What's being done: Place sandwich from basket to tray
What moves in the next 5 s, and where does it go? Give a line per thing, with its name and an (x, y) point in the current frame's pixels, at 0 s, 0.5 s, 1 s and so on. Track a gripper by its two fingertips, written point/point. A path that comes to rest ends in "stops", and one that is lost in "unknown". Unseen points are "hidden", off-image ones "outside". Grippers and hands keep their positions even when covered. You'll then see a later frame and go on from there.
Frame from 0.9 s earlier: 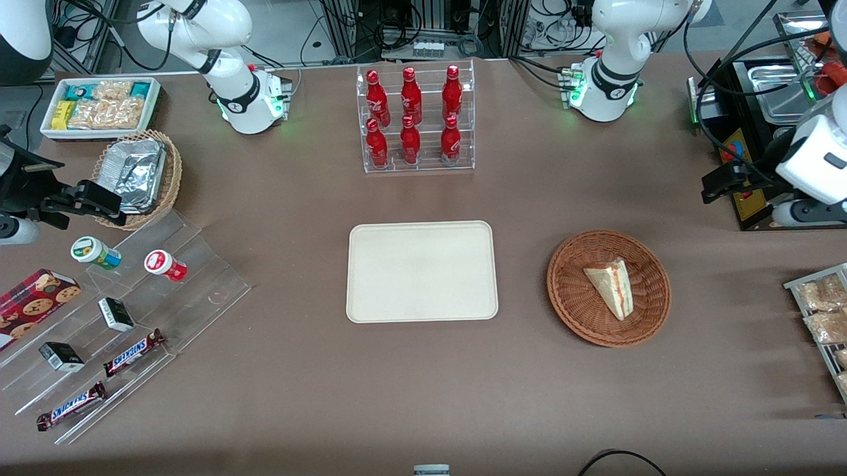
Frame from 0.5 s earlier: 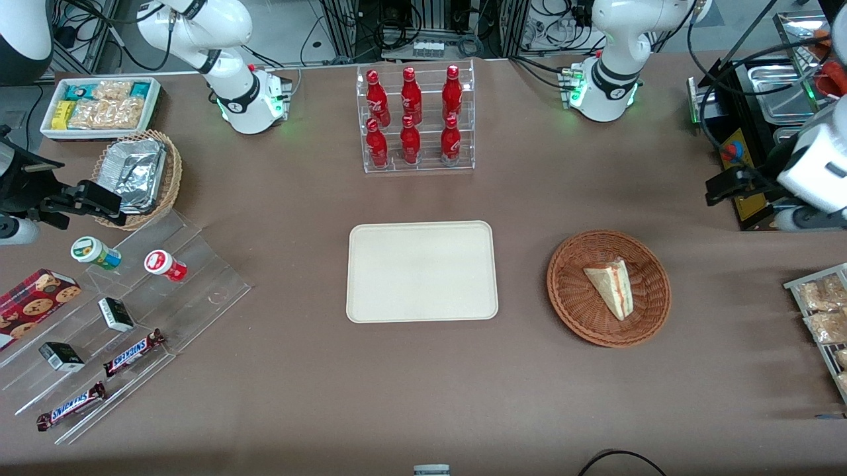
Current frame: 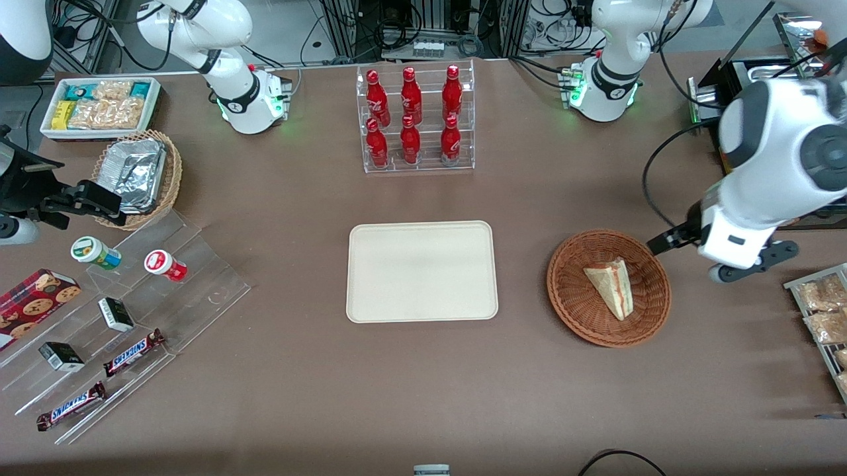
triangular sandwich: (611, 287) (611, 287) (611, 287) (611, 287) (614, 285) (569, 281) (499, 275) (434, 269) stops
gripper: (657, 248)/(699, 232) (616, 277)/(643, 251) (608, 274)/(635, 251) (602, 282)/(628, 259) (608, 278)/(617, 269) (601, 252)/(608, 248) (506, 237)/(513, 235) (435, 251)/(441, 250) (431, 254)/(437, 252) (429, 256)/(441, 253) (415, 260)/(451, 248)

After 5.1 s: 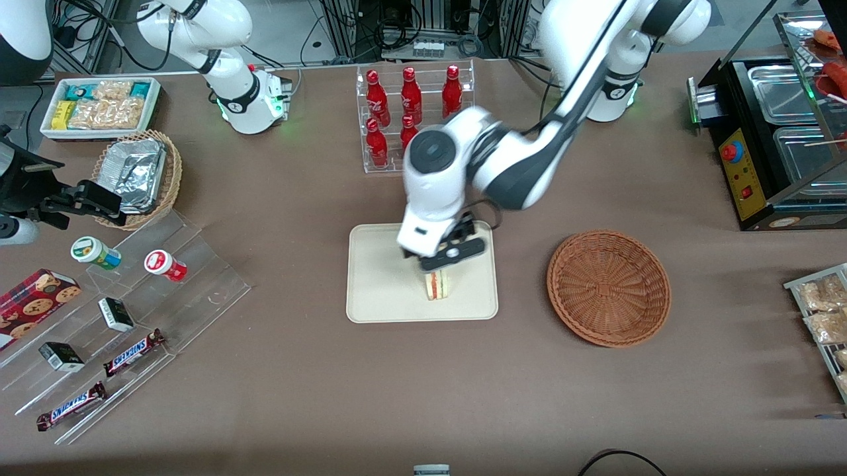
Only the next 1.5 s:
gripper: (421, 257)/(459, 243) (524, 217)/(572, 201) (645, 196)/(696, 187) (693, 201)/(746, 194)

